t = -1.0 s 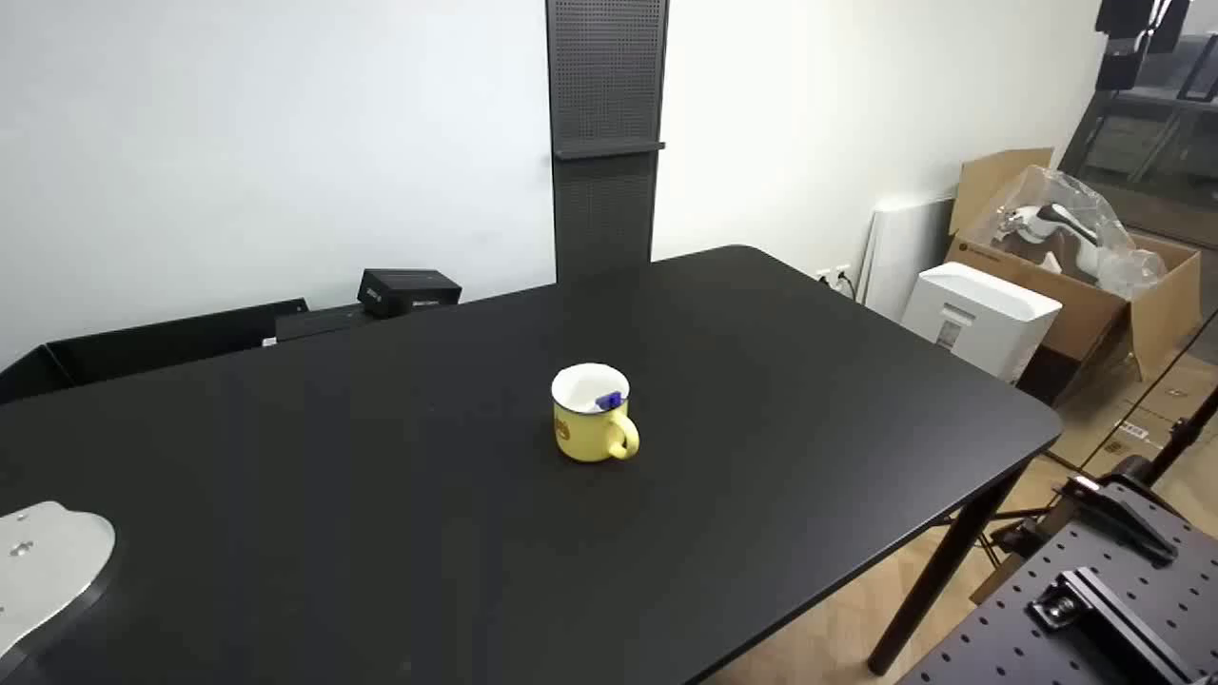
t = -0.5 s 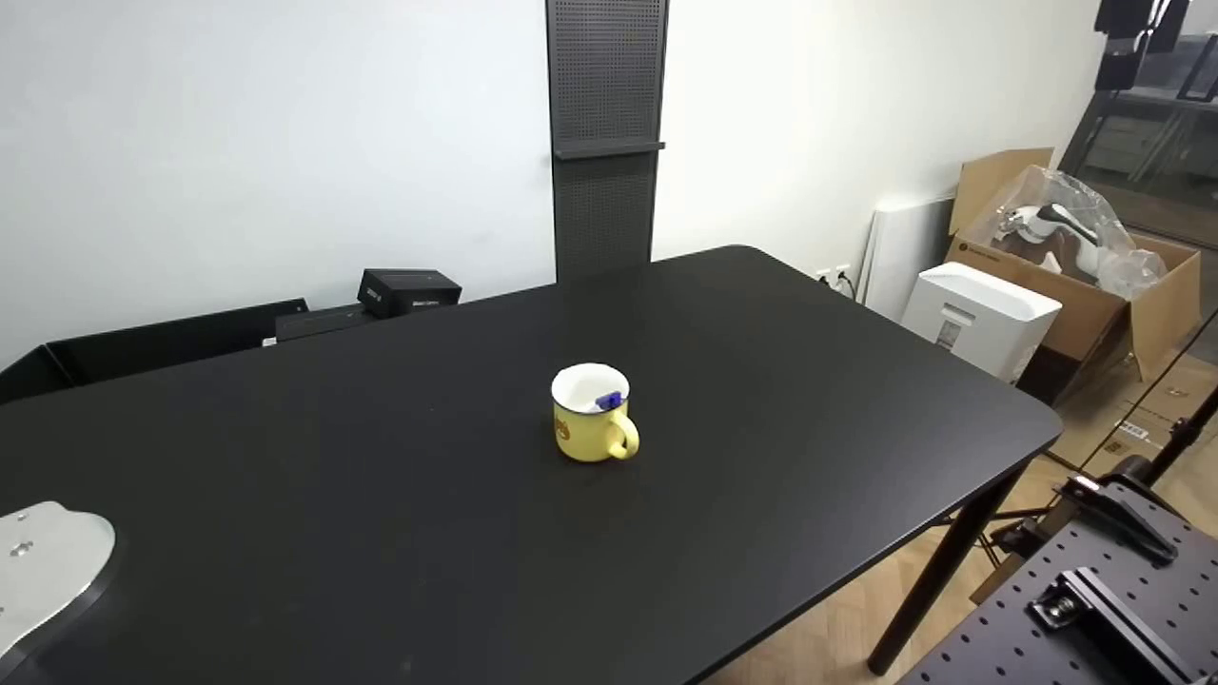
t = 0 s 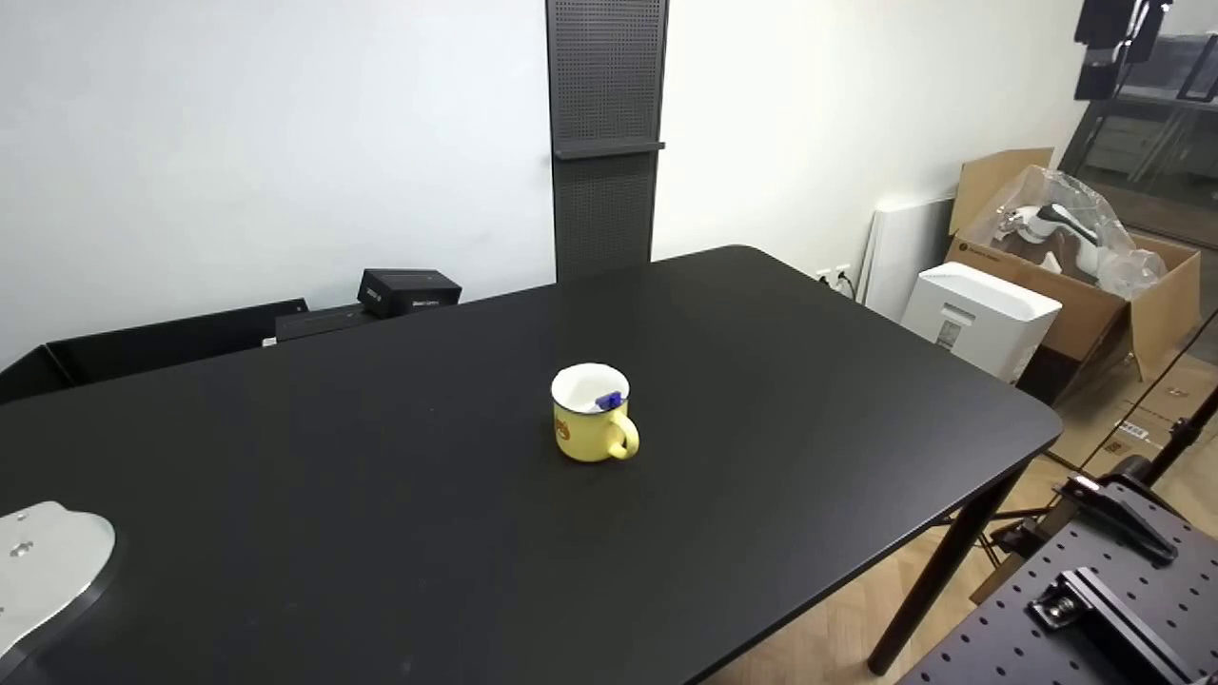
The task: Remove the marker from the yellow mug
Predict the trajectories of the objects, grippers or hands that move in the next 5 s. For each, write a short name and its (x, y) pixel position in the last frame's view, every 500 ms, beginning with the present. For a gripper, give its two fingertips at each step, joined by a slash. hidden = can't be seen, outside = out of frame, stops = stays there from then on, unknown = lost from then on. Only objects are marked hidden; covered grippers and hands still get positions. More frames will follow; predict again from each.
white marker with blue cap: (596, 413) (596, 413) (596, 413) (596, 413) (596, 413) (596, 413) (596, 413) (596, 413) (596, 413) (592, 393) (600, 325)
gripper: (1132, 57)/(1095, 93) (897, 121)/(849, 161) (755, 190)/(693, 238) (764, 174)/(700, 220) (710, 217)/(641, 257) (667, 301)/(602, 346) (651, 351)/(589, 397) (641, 383)/(591, 420) (628, 396)/(609, 409) (619, 383)/(606, 391) (608, 292)/(594, 296)

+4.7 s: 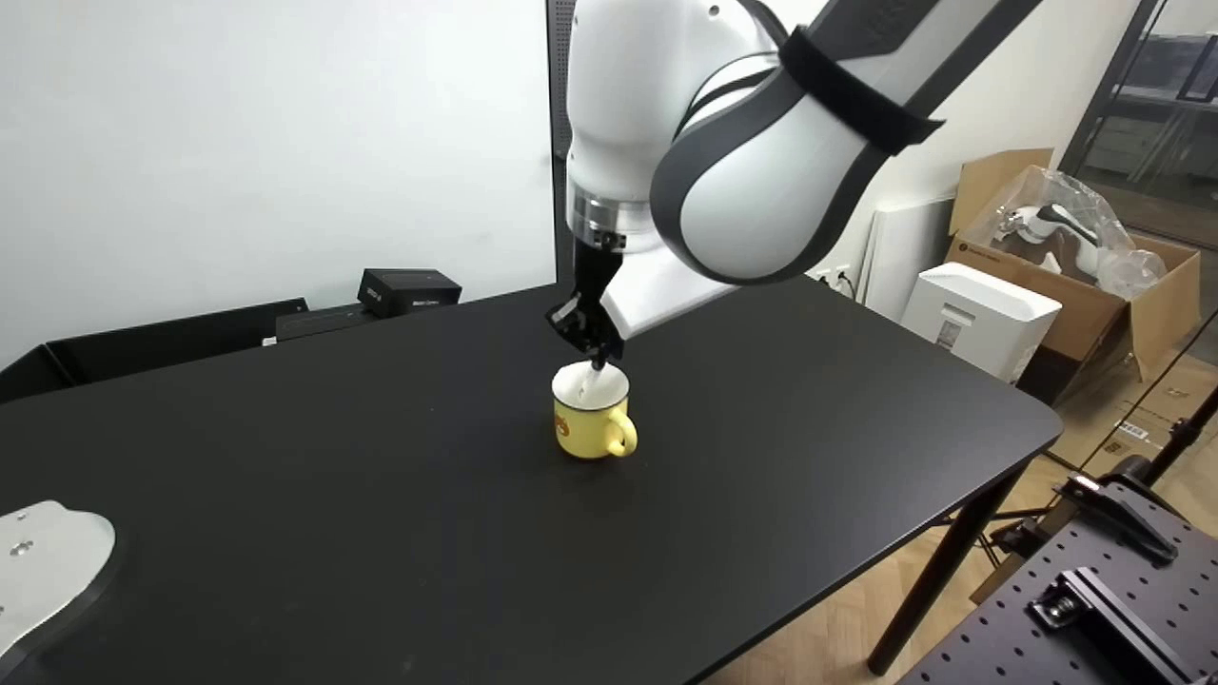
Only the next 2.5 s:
white marker with blue cap: (590, 377) (610, 281) (630, 303) (650, 334) (668, 371) (666, 441)
gripper: (610, 353)/(596, 359) (625, 244)/(610, 247) (671, 230)/(656, 233) (682, 291)/(668, 294) (677, 334)/(665, 339) (684, 344)/(647, 357)

